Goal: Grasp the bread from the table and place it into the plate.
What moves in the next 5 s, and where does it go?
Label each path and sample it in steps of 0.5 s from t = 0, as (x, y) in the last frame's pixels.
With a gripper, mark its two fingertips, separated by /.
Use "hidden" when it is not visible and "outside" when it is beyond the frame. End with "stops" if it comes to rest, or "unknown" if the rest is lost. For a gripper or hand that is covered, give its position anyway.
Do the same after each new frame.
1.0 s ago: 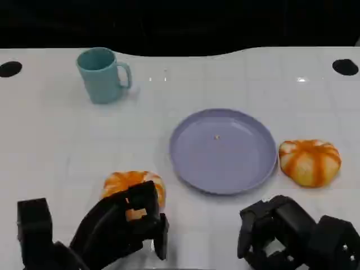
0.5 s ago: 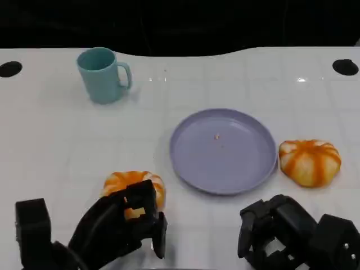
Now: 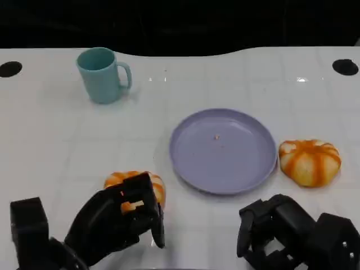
orange striped bread bun: (133, 198) (133, 198) (133, 198) (133, 198) (134, 198) (135, 197) (136, 193) (134, 188) (132, 175) (139, 148) (171, 127)
left gripper: (161, 247)/(160, 219) (155, 220)/(174, 182) (145, 223)/(167, 172) (135, 226)/(160, 162) (131, 224)/(156, 159) (136, 216)/(155, 165) (139, 211)/(153, 172) (139, 207)/(152, 174) (139, 194)/(151, 162) (148, 169)/(160, 135) (178, 148)/(192, 113)
right gripper: (240, 256)/(250, 247) (238, 256)/(249, 247) (238, 255)/(249, 246) (238, 254)/(248, 245) (237, 254)/(248, 245) (237, 255)/(248, 246) (237, 256)/(248, 247) (237, 256)/(248, 248) (237, 257)/(247, 248) (236, 260)/(247, 251) (237, 264)/(247, 254)

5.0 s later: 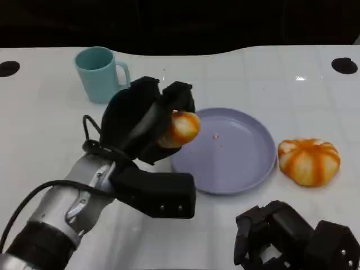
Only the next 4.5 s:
orange striped bread bun: (171, 127) (209, 127) (214, 131) (210, 136) (204, 155) stops
left gripper: (178, 148)/(192, 113) (213, 148)/(229, 114) (206, 153)/(234, 116) (199, 150)/(236, 104) (196, 147)/(236, 97) (198, 149)/(227, 104) (204, 153)/(209, 135) (184, 189)/(179, 176) (173, 235)/(169, 206) (173, 254)/(166, 220)
right gripper: (237, 264)/(247, 254) (237, 266)/(248, 256) (234, 267)/(245, 258) (234, 266)/(245, 257) (236, 266)/(246, 257) (237, 266)/(247, 257) (237, 265)/(247, 256) (238, 268)/(249, 259) (240, 269)/(250, 260) (241, 269)/(251, 261)

